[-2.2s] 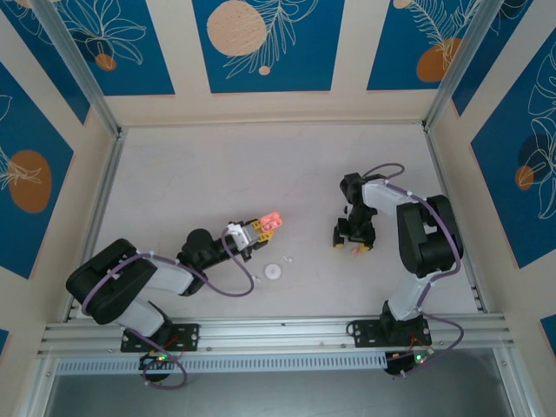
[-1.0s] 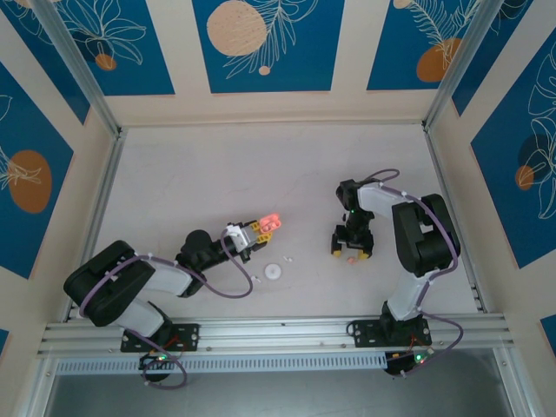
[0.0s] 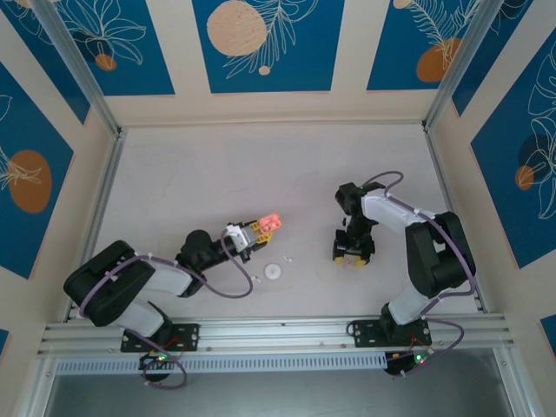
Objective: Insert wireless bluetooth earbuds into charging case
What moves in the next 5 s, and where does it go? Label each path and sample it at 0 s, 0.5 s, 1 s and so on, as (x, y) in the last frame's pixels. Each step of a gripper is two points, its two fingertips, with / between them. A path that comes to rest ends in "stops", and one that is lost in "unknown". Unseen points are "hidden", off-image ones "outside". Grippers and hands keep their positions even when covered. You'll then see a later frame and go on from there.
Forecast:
pink charging case: (269, 223) (269, 223) (269, 223) (271, 225) (278, 230) (281, 230) (283, 229) (283, 229) (283, 226) stops
pink earbud: (347, 263) (348, 263) (349, 263) (349, 262) hidden hidden hidden hidden hidden hidden (292, 228)
robot's left gripper: (270, 225)/(272, 230) (269, 224)/(272, 229) (269, 225)/(271, 230) (269, 225)/(272, 230) (279, 234)/(281, 238) (281, 233)/(283, 237) (283, 232)/(285, 237) (283, 232)/(285, 236) stops
robot's right gripper: (346, 262)/(361, 263) (347, 261)/(359, 263) (349, 263)/(357, 264) (348, 259)/(354, 259) (330, 242)/(335, 242) (307, 224)/(311, 223) (300, 222)/(304, 222) (297, 219)/(301, 218) (296, 221)/(300, 220) (290, 223)/(301, 219) (297, 215)/(309, 212)

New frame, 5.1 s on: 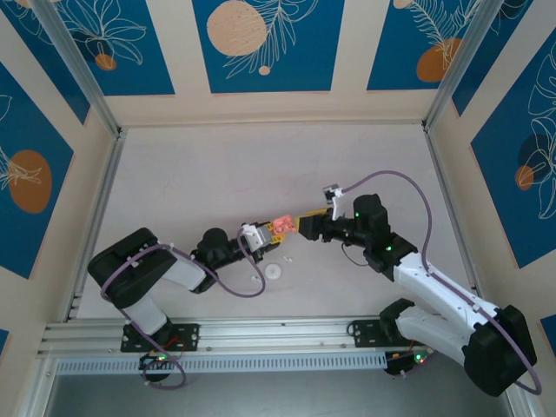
pink charging case: (282, 224) (282, 223) (282, 223) (281, 222) (281, 222) (278, 219) (269, 213) (243, 203) (232, 204) (221, 205) (218, 206)
pink earbud: (292, 228) (293, 228) (293, 228) (292, 228) (292, 228) (284, 248) (277, 242) stops
white earbud: (288, 259) (288, 259) (288, 259) (288, 259) (288, 259) (292, 274) (296, 295) stops
robot's left gripper: (282, 227)/(285, 232) (282, 226)/(285, 231) (282, 225)/(284, 230) (282, 225)/(284, 230) (282, 225)/(284, 230) (281, 223)/(283, 228) (270, 215)/(274, 220) (243, 206)/(248, 209) (221, 208)/(226, 210) (218, 209)/(222, 211) (217, 209)/(221, 211)
robot's right gripper: (300, 214)/(311, 211) (306, 229)/(312, 230) (301, 227)/(305, 228) (300, 225)/(303, 226) (297, 223)/(300, 224) (296, 222)/(298, 223) (299, 227)/(306, 228) (292, 226)/(301, 220) (286, 235)/(286, 220) (283, 242)/(278, 230) (282, 244)/(277, 233)

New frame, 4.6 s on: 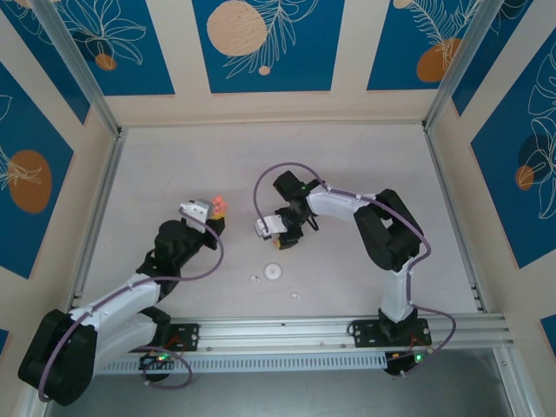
pink charging case: (218, 206) (218, 206) (218, 206) (218, 207) (219, 207) (226, 209) (235, 212) (247, 215) (257, 216) (261, 214) (261, 211)
pink earbud: (276, 242) (276, 242) (275, 242) hidden hidden hidden hidden hidden (272, 212) (270, 211) (268, 208)
robot's left gripper: (217, 209)/(222, 211) (217, 209)/(221, 211) (217, 210)/(222, 211) (218, 210)/(222, 212) (218, 210)/(223, 212) (224, 213)/(228, 215) (236, 216)/(240, 218) (247, 217)/(250, 219) (261, 220)/(264, 223) (265, 219)/(268, 222) (265, 214)/(268, 217)
robot's right gripper: (282, 244)/(277, 231) (282, 244)/(278, 234) (281, 245)/(277, 237) (279, 241)/(277, 236) (280, 240)/(278, 236) (285, 241)/(284, 237) (287, 233)/(288, 230) (288, 227)/(289, 225) (282, 213)/(283, 211) (273, 201)/(274, 198) (271, 201)/(272, 198)

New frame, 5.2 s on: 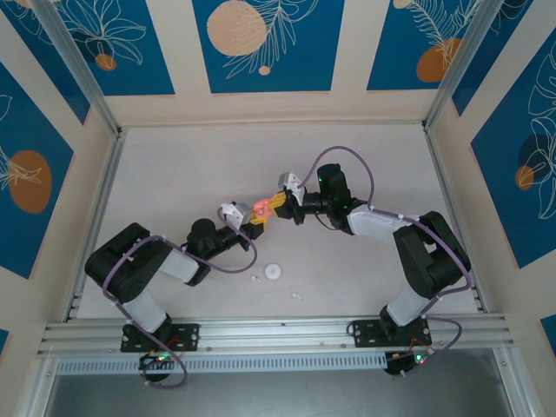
pink charging case: (261, 209) (263, 208) (265, 209) (271, 215) (272, 219) (274, 222) (275, 223) (278, 224) (291, 213) (302, 211) (308, 216)
robot's left gripper: (264, 213)/(267, 216) (264, 212)/(267, 215) (267, 213)/(270, 217) (272, 218)/(274, 223) (273, 221)/(275, 226) (274, 222)/(276, 227) (275, 224)/(276, 229) (275, 223)/(277, 231) (265, 208)/(275, 226) (257, 207)/(270, 223) (257, 209)/(270, 224)
robot's right gripper: (272, 202)/(273, 199) (272, 204)/(274, 199) (283, 203)/(287, 192) (284, 218)/(287, 201) (275, 223)/(275, 206) (288, 221)/(289, 205) (280, 223)/(279, 212) (281, 221)/(280, 218) (296, 207)/(297, 205) (308, 208)/(309, 207) (316, 216)/(318, 215)

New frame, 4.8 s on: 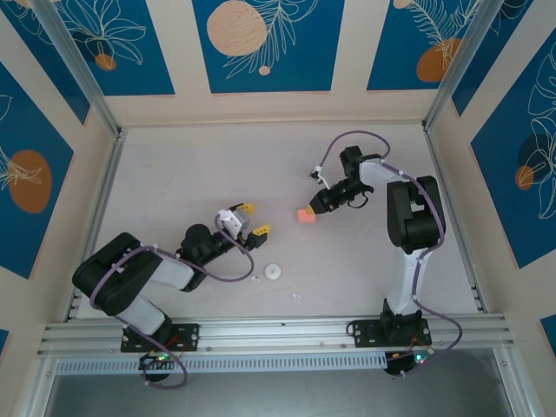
round white charging case: (273, 271) (273, 271) (273, 271) (273, 271) (273, 271) (273, 271) (273, 271) (273, 271) (273, 271) (272, 256) (266, 233)
robot's left gripper: (257, 208)/(270, 223) (257, 209)/(270, 224) (257, 209)/(270, 224) (254, 211)/(268, 225) (247, 211)/(262, 223) (229, 215)/(246, 223) (209, 233)/(228, 236) (209, 237)/(227, 240) (208, 237)/(227, 240) (214, 237)/(230, 242) (237, 230)/(248, 242)
robot's right gripper: (313, 213)/(314, 213) (318, 215)/(320, 214) (318, 217)/(322, 216) (316, 215)/(323, 213) (316, 212)/(327, 209) (298, 207)/(315, 205) (276, 260)/(296, 258) (268, 271)/(290, 267) (270, 272)/(287, 269) (272, 262)/(285, 261) (265, 233)/(273, 234)

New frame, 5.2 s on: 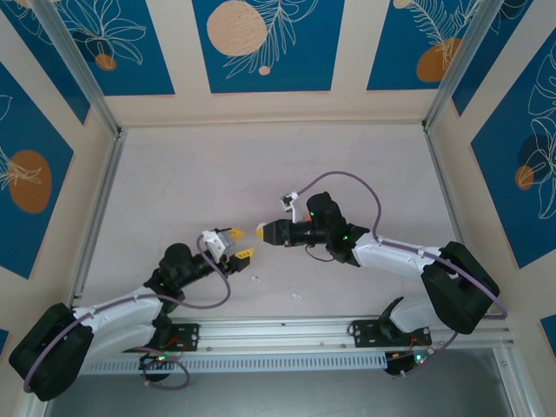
round white charging case: (263, 231) (256, 231) (255, 229) (261, 234) (267, 240) (270, 247) (270, 247) (275, 247) (266, 253) stops
robot's left gripper: (244, 233)/(254, 247) (248, 227)/(256, 240) (253, 229)/(257, 235) (256, 228)/(258, 233) (267, 242)/(268, 247) (269, 247)/(270, 252) (270, 247)/(270, 252) (265, 234)/(269, 255) (263, 242)/(266, 260) (264, 246)/(267, 260) (265, 248)/(267, 259)
robot's right gripper: (261, 228)/(269, 229) (254, 229)/(260, 228) (253, 226)/(259, 226) (270, 228)/(280, 221) (286, 247)/(291, 227) (279, 247)/(278, 228) (274, 246)/(272, 238) (280, 244)/(280, 240) (275, 252)/(275, 248) (270, 253)/(270, 249) (270, 252)/(270, 248)

